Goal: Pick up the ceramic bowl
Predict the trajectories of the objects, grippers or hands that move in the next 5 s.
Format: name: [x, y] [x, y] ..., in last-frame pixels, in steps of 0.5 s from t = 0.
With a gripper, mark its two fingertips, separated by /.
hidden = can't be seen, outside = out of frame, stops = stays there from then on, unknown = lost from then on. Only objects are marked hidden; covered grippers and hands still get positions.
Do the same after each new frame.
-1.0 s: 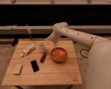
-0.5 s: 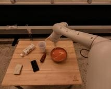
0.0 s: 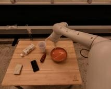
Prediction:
orange ceramic bowl: [59, 55] [59, 55] [59, 55] [59, 55] [59, 55] [59, 55] [59, 55] [59, 55] [58, 54] [58, 53] [58, 52]
robot's right gripper: [55, 48]/[45, 41] [55, 48]/[45, 41] [55, 48]/[45, 41] [57, 49]/[48, 42] [62, 54]/[54, 46] [65, 57]/[57, 49] [66, 61]/[59, 53] [66, 63]/[59, 54] [65, 62]/[60, 57] [63, 59]/[62, 58] [62, 54]/[62, 54]

